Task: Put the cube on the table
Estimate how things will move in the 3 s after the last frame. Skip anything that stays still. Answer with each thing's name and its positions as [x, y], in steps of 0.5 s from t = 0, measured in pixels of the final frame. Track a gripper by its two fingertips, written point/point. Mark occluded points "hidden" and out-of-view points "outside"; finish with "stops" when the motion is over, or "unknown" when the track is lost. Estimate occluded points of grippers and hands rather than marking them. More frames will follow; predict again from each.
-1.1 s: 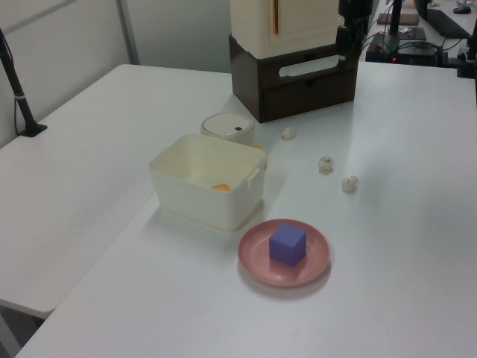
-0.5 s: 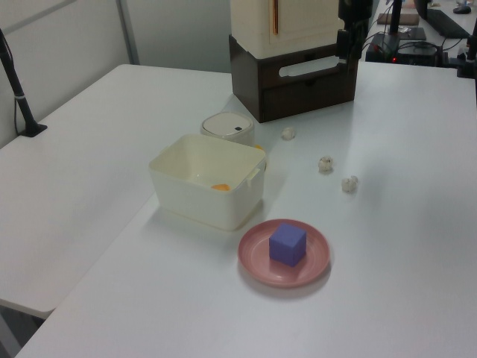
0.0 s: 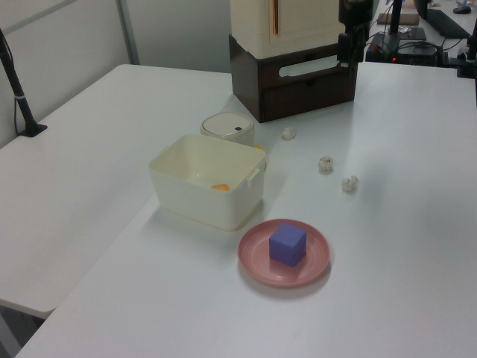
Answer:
purple cube: [288, 244] [288, 244] [288, 244] [288, 244] [285, 242] [288, 191] [302, 164]
black robot gripper: [344, 74]/[357, 60] [329, 123]/[339, 105] [297, 189]/[312, 167] [283, 234]/[302, 210] [271, 252]/[290, 231] [279, 196]/[291, 179] [292, 154]/[304, 136]

